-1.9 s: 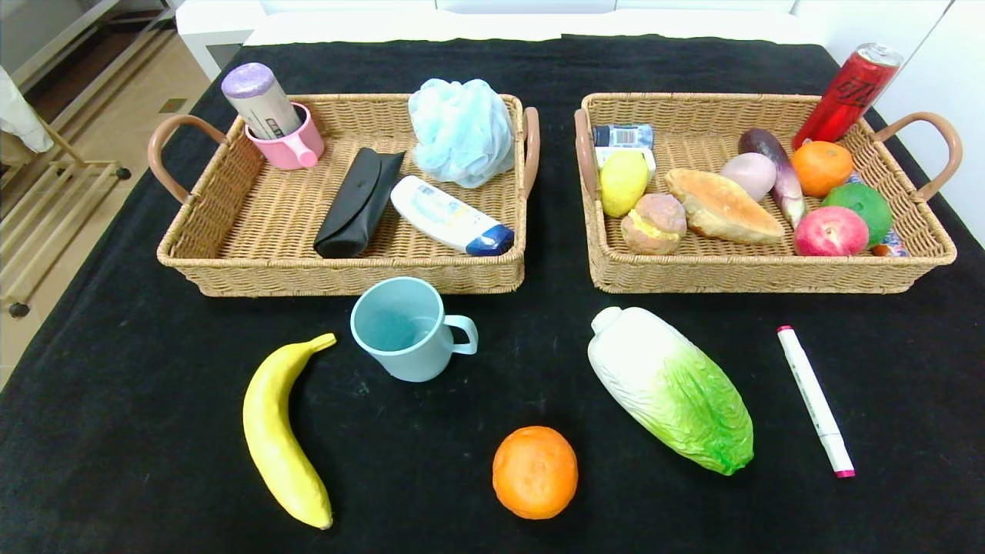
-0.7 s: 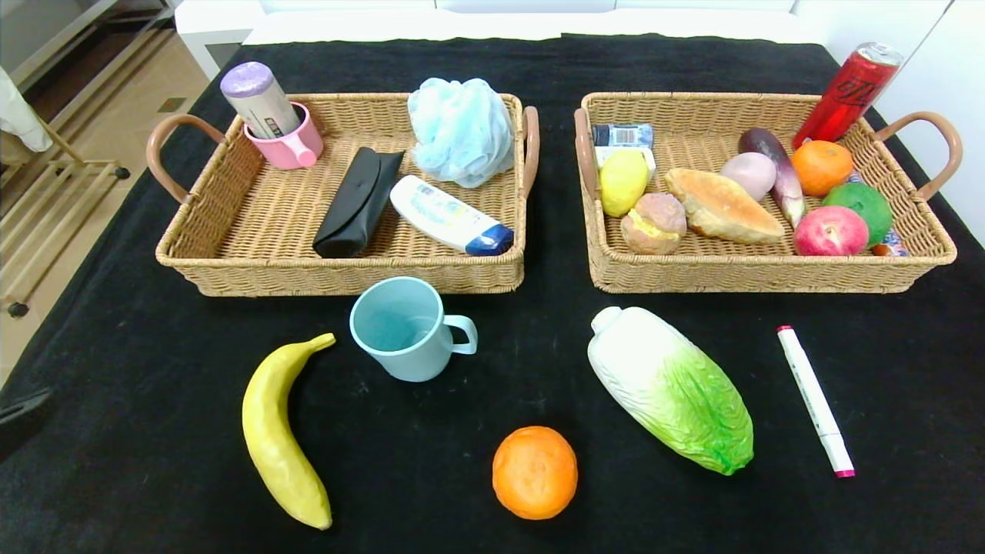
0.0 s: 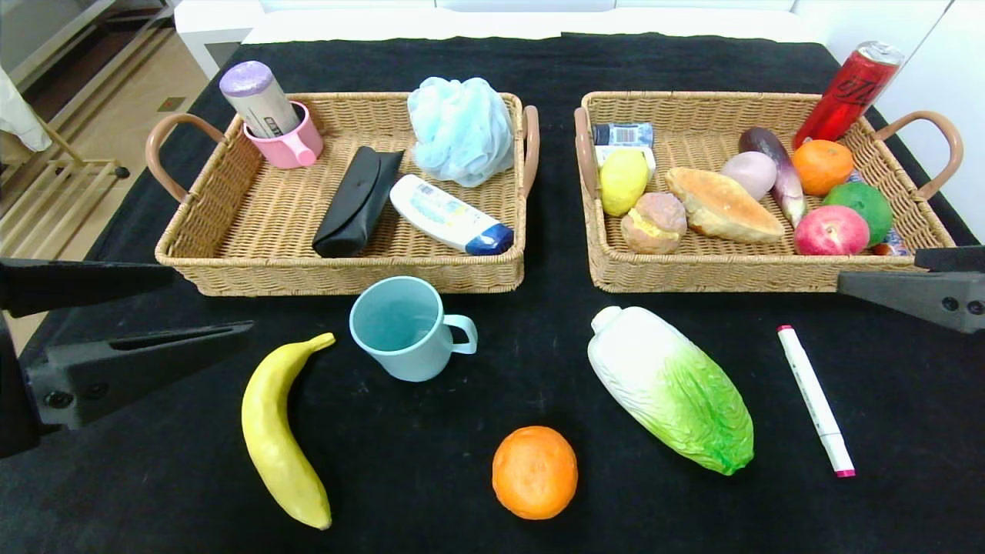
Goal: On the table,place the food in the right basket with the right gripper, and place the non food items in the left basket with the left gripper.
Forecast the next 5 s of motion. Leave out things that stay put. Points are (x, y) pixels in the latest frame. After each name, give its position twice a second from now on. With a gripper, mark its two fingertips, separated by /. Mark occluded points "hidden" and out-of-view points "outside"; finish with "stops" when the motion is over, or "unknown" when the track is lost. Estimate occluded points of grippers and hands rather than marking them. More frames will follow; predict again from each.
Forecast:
napa cabbage: (671, 388) (671, 388) (671, 388) (671, 388) (671, 388) (671, 388) (671, 388) (669, 390) (666, 393) (669, 393) (688, 373)
robot's left gripper: (175, 269)/(247, 323) (267, 259)/(334, 326) (284, 264)/(353, 331) (276, 260)/(346, 327) (263, 255)/(332, 324) (261, 253)/(329, 324) (263, 256)/(331, 327) stops
robot's right gripper: (841, 277)/(917, 255) (777, 285)/(848, 258) (743, 317)/(814, 283) (668, 340)/(743, 293) (634, 365)/(709, 311) (628, 380)/(702, 325) (621, 395)/(692, 339) (613, 406)/(683, 353) (616, 405)/(675, 361) (619, 402)/(676, 360) (633, 392)/(692, 347)

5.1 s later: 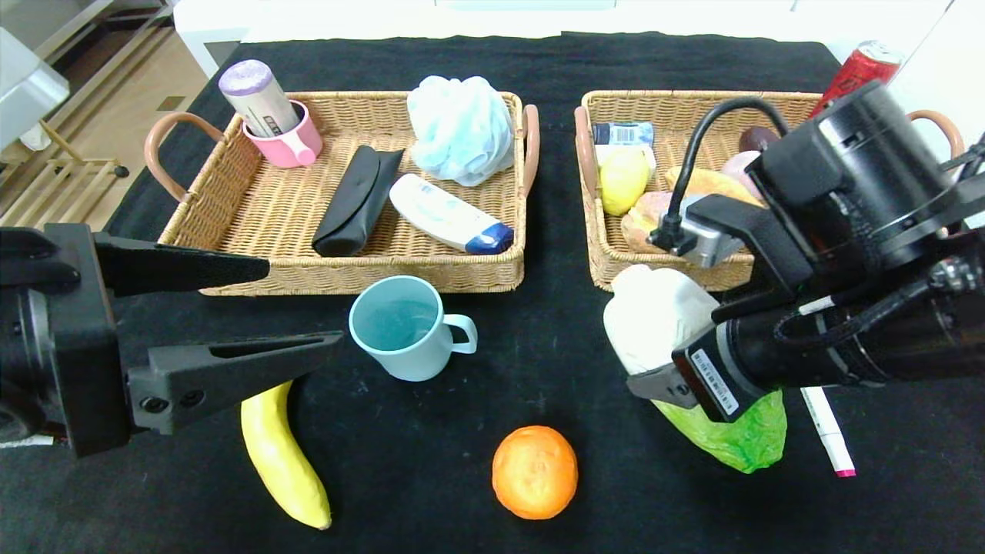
napa cabbage: (694, 366) (726, 257) (744, 195) (755, 158) (766, 120) (786, 124) (794, 129) (777, 134) (785, 137) stops
robot's right gripper: (639, 375)/(700, 332) (663, 268)/(733, 239) (692, 172)/(764, 158) (695, 127)/(764, 120) (721, 120)/(789, 112) (746, 125)/(812, 118) (747, 128)/(823, 120) (747, 128)/(828, 119) (764, 114)/(852, 104) (757, 140)/(837, 129) (717, 190)/(789, 170)

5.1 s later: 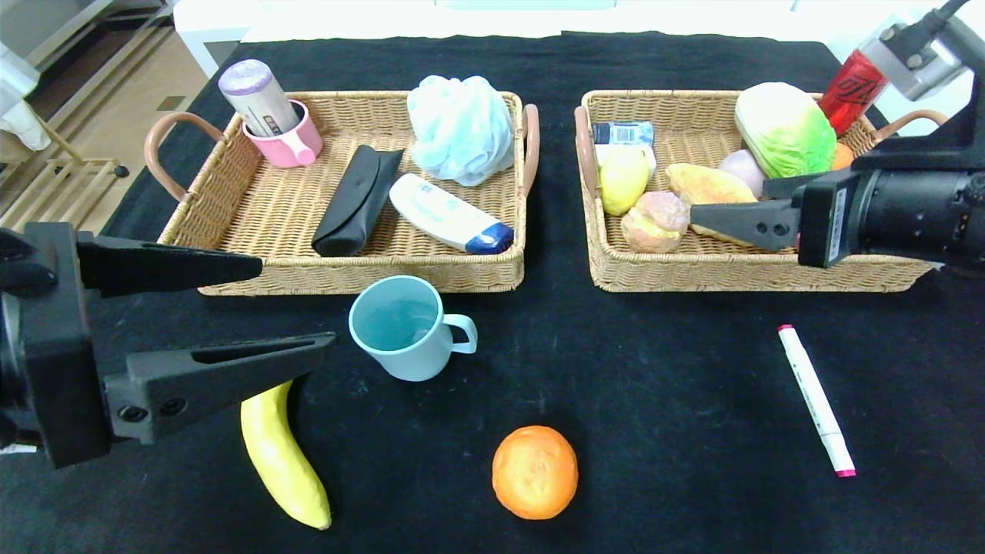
orange: (536, 472) (536, 472) (536, 472) (536, 472) (536, 472) (536, 472) (536, 472) (536, 471) (537, 468) (538, 464) (569, 399)
robot's right gripper: (695, 211)/(766, 187) (633, 350)/(696, 293) (582, 442)/(646, 355) (527, 486)/(595, 386) (512, 512)/(575, 410) (506, 515)/(567, 417) (488, 502)/(550, 410) (482, 500)/(542, 411) (491, 490)/(534, 425) (491, 489)/(535, 423) (508, 437)/(557, 375)

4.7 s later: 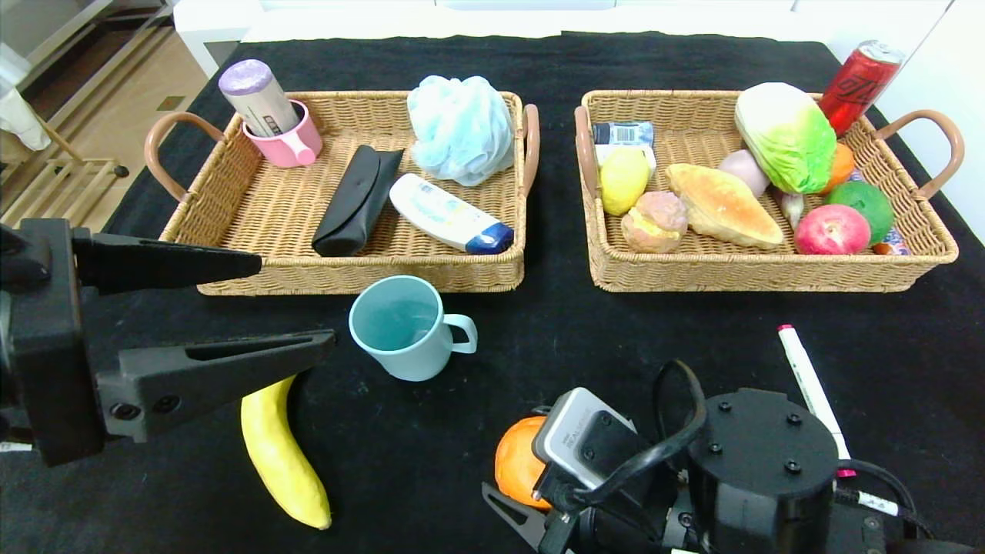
orange: (539, 463) (585, 367) (634, 269) (684, 175) (703, 120) (716, 110) (719, 112) (716, 130) (721, 134) stops
robot's right gripper: (492, 480)/(538, 414) (522, 403)/(573, 347) (580, 261)/(638, 223) (630, 175)/(690, 148) (650, 128)/(709, 109) (667, 119)/(724, 102) (674, 119)/(729, 104) (675, 128)/(731, 112) (672, 128)/(740, 109) (681, 134)/(754, 112) (746, 175)/(828, 143)

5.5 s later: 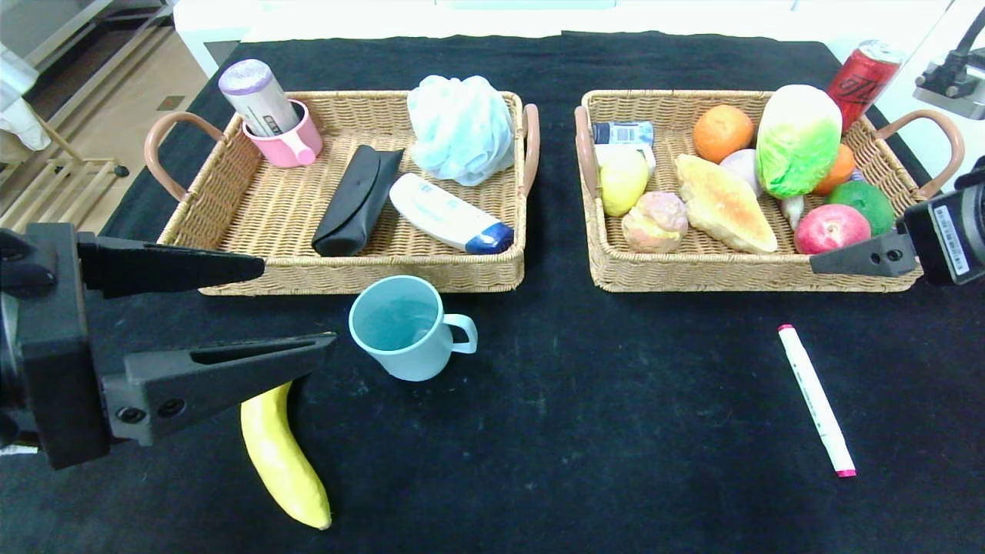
white marker with pink ends: (816, 402) (816, 402) (816, 402) (816, 402) (816, 402) (812, 402) (812, 401) (813, 399) (796, 382) (739, 352) (660, 355)
robot's right gripper: (816, 258)/(903, 228) (818, 322)/(909, 307) (809, 393)/(899, 379) (786, 403)/(873, 392) (767, 395)/(854, 390) (786, 395)/(830, 393) (808, 393)/(820, 393) (802, 392)/(814, 392) (785, 375)/(796, 376) (731, 336)/(742, 338) (643, 341)/(654, 342)

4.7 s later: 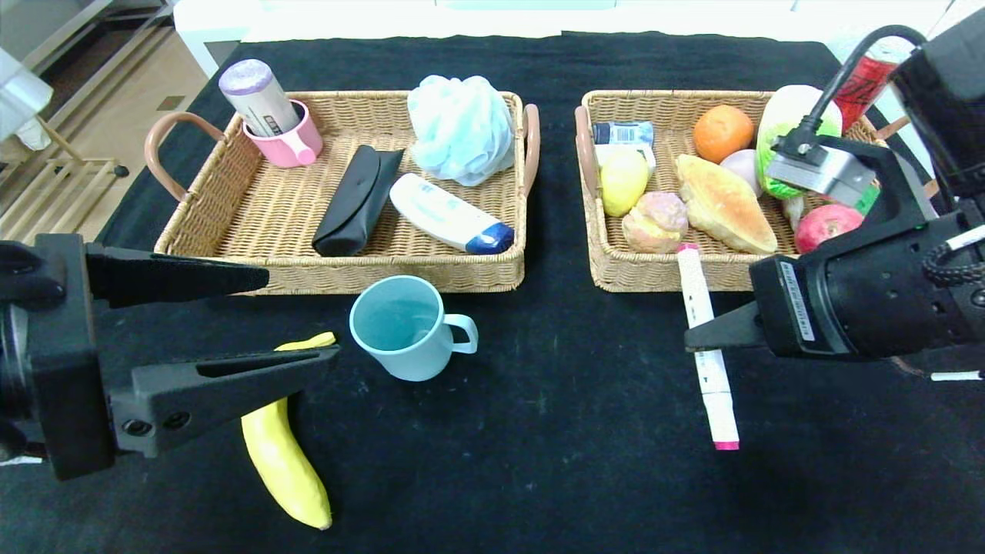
white marker with pink ends: (708, 346) (618, 362) (583, 380) (568, 387) (562, 394) stops
robot's left gripper: (263, 270)/(328, 346) (263, 270)/(327, 346) (264, 270)/(328, 347) (265, 271)/(329, 349) (264, 271)/(328, 349) (262, 270)/(326, 347) (258, 268)/(323, 345) (261, 281)/(326, 353) (266, 308)/(335, 372) (281, 308)/(356, 359) (272, 300)/(353, 341)
robot's right gripper: (694, 336)/(705, 337) (605, 352)/(617, 352) (570, 374)/(581, 373) (558, 378)/(570, 378) (534, 380)/(587, 377) (541, 361)/(612, 351) (612, 328)/(681, 304) (721, 295)/(767, 258) (834, 308)/(842, 245) (874, 331)/(881, 266) (880, 347)/(889, 282)

